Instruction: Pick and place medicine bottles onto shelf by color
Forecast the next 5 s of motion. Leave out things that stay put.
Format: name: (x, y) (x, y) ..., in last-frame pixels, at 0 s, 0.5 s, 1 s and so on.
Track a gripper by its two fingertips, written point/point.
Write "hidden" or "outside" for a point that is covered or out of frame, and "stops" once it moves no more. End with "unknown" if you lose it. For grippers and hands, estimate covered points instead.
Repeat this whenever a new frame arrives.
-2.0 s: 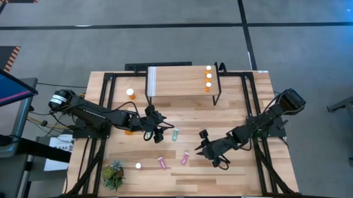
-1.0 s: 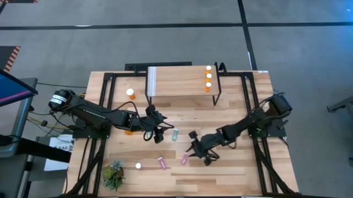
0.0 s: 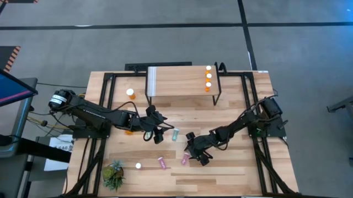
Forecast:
robot's left gripper: (167, 119)/(170, 128) (167, 119)/(170, 128) (167, 119)/(170, 128) (167, 119)/(170, 128) (168, 120)/(170, 128) (168, 140)/(167, 150) (153, 155)/(152, 165) (139, 158)/(138, 168) (136, 160)/(136, 169) (139, 159)/(138, 168) (140, 161)/(139, 171)
robot's right gripper: (189, 159)/(185, 151) (189, 158)/(186, 153) (188, 157)/(186, 153) (187, 154)/(185, 151) (188, 148)/(187, 144) (194, 144)/(193, 140) stops

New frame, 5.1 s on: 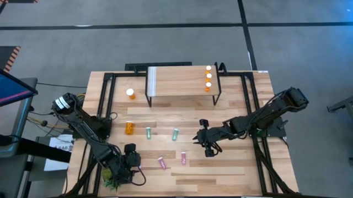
pink bottle with white cap: (139, 167) (139, 166) (150, 159) (164, 149) (172, 144) (175, 141) (176, 140) (178, 140) (178, 138) stops
robot's left gripper: (140, 161)/(139, 170) (140, 163)/(139, 168) (144, 163)/(143, 168) (164, 150)/(163, 154) (173, 139)/(172, 144) (175, 138)/(175, 143) (177, 138)/(176, 143) (178, 138)/(178, 143) (178, 135)/(178, 141) (173, 129)/(175, 141) (167, 129)/(170, 141)
robot's right gripper: (193, 144)/(193, 140) (193, 144)/(193, 140) (191, 144)/(191, 141) (186, 147)/(185, 142) (182, 140)/(182, 132) (182, 144)/(181, 133) (181, 144)/(180, 134) (181, 143)/(180, 134) (181, 140)/(180, 137) stops

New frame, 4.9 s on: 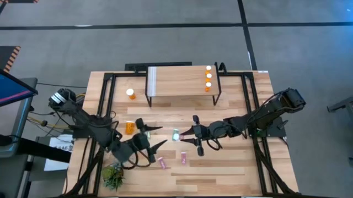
pink bottle with white cap: (179, 137) (178, 131) (177, 128) (177, 127) (176, 127) (175, 126) (170, 122) stops
robot's left gripper: (164, 127)/(168, 139) (172, 125)/(172, 137) (176, 122)/(176, 134) (179, 121)/(179, 133) (179, 123)/(179, 130) (178, 123)/(178, 128) (172, 121)/(172, 124) stops
robot's right gripper: (180, 140)/(180, 136) (179, 136)/(178, 132) (177, 132)/(177, 127) (177, 132)/(177, 128) (177, 132)/(177, 128) (177, 132)/(177, 127) (180, 130)/(180, 124) (180, 122)/(181, 115) (181, 124)/(182, 117) (179, 127)/(178, 119) (175, 125)/(175, 115)

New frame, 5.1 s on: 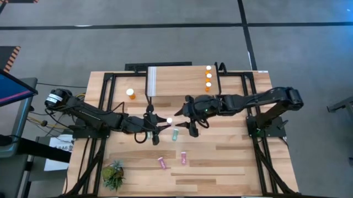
pink bottle with white cap: (169, 122) (172, 125) (179, 129) (180, 130) (180, 130) (180, 129) (180, 129) (180, 129) (180, 114) (181, 98) (185, 83)
robot's left gripper: (170, 121)/(170, 124) (171, 124)/(172, 128) (180, 128)/(181, 132) (180, 129)/(180, 132) (179, 129)/(180, 132) (180, 129)/(180, 132) (180, 129)/(180, 132) (180, 129)/(180, 133) (174, 120)/(176, 129) (169, 116)/(172, 125) (170, 117)/(172, 126)
robot's right gripper: (175, 126)/(175, 116) (176, 128)/(175, 118) (181, 130)/(180, 121) (181, 136)/(180, 126) (180, 133)/(179, 123) (180, 133)/(179, 123) (179, 132)/(179, 126) (180, 132)/(179, 126) (179, 127)/(179, 121) (179, 100)/(180, 95) (189, 67)/(192, 64)

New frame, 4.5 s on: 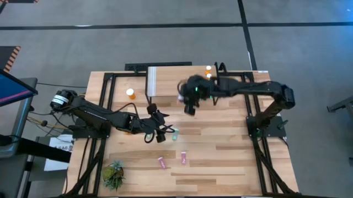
pink bottle with white cap: (181, 98) (185, 83) (189, 67) hidden hidden hidden hidden hidden (190, 71) stops
robot's left gripper: (169, 116)/(172, 125) (170, 117)/(172, 126) (172, 118)/(174, 127) (172, 118)/(173, 127) (164, 113)/(165, 122) (162, 113)/(163, 122) stops
robot's right gripper: (179, 100)/(180, 95) (189, 67)/(192, 64) (188, 65)/(191, 62) (187, 68)/(189, 65) (189, 72)/(191, 68) (189, 72)/(191, 68) (188, 71)/(190, 68) (188, 74)/(191, 70) (189, 77)/(193, 70) (193, 76)/(197, 69) (198, 96)/(201, 87)

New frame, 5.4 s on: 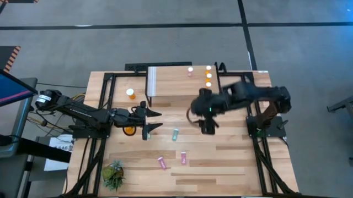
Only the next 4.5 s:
robot's left gripper: (162, 115)/(163, 124) (162, 116)/(163, 124) (161, 115)/(163, 124) (162, 124)/(162, 133) (166, 157)/(165, 165) (168, 172)/(167, 179) (159, 166)/(159, 174) (157, 157)/(159, 164) (161, 155)/(164, 161) (161, 159)/(162, 166)
robot's right gripper: (194, 123)/(194, 111) (190, 145)/(188, 134) (193, 147)/(192, 137) (193, 150)/(191, 140) (194, 146)/(192, 137) stops

